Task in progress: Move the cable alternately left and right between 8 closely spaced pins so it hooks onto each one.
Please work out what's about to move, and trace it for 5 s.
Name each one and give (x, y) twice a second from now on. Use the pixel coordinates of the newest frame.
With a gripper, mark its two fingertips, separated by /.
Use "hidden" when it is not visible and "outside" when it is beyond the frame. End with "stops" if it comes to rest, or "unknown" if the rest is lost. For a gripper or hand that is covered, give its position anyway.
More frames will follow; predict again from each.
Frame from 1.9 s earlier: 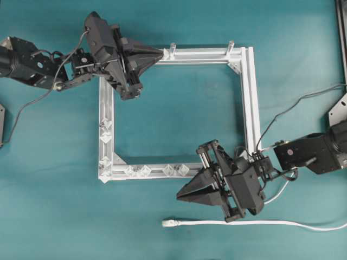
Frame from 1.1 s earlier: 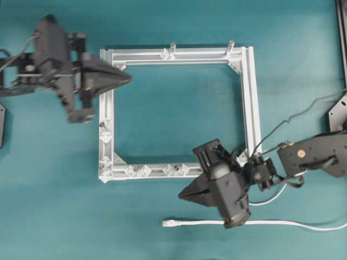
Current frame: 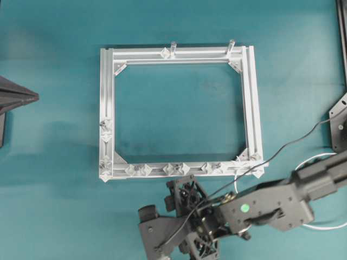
white cable: (275, 203) (275, 203) (275, 203) (275, 203) (276, 201) (278, 201) (284, 202) (291, 205) (294, 208) (293, 206) (292, 205)
robot's right gripper: (167, 238)/(162, 210) (163, 240)/(161, 213) (164, 237)/(163, 212) (162, 229)/(162, 221) (163, 228)/(163, 220) (178, 219)/(179, 210) (188, 213)/(192, 205) (214, 196)/(221, 192) (228, 189)/(235, 187) (227, 170)/(235, 168) (229, 164)/(237, 163)

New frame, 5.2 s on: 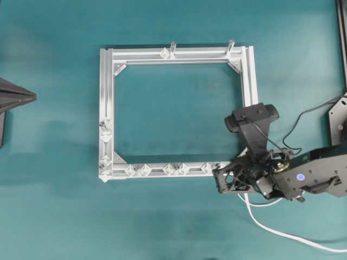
white cable: (292, 205) (292, 204) (290, 201) (286, 194) (280, 188) (277, 187) (277, 190) (277, 193) stops
robot's right gripper: (229, 164)/(236, 163) (228, 163)/(236, 162) (227, 158)/(234, 156) (220, 129)/(227, 127) (203, 117)/(211, 116) (181, 119)/(188, 118) (183, 142)/(190, 140) (184, 162)/(191, 161) (187, 166)/(194, 165) (188, 166)/(195, 165) (187, 175)/(194, 173)

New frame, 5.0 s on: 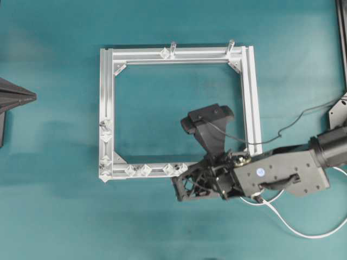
white cable: (276, 194) (270, 192) (265, 190) (260, 190) (263, 190) (265, 190) (266, 190) (266, 190) (266, 190) (266, 190) (262, 185)
robot's right gripper: (187, 173)/(194, 172) (176, 196)/(184, 194) (160, 216)/(168, 213) (152, 216)/(159, 213) (145, 190)/(153, 187) (144, 178)/(152, 176) (144, 172)/(152, 169) (143, 169)/(151, 167) (143, 169)/(151, 167) (145, 151)/(153, 148) (142, 122)/(149, 119)

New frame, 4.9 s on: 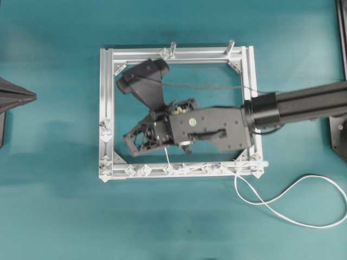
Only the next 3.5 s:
white cable: (264, 185) (254, 182) (252, 184) (252, 187) (250, 188) (247, 188) (247, 188) (237, 188)
robot's right gripper: (143, 126)/(151, 123) (124, 111)/(131, 109) (109, 138)/(117, 135) (109, 159)/(117, 157) (107, 170)/(114, 167) (107, 175)/(115, 172) (107, 175)/(115, 172) (98, 197)/(105, 193)

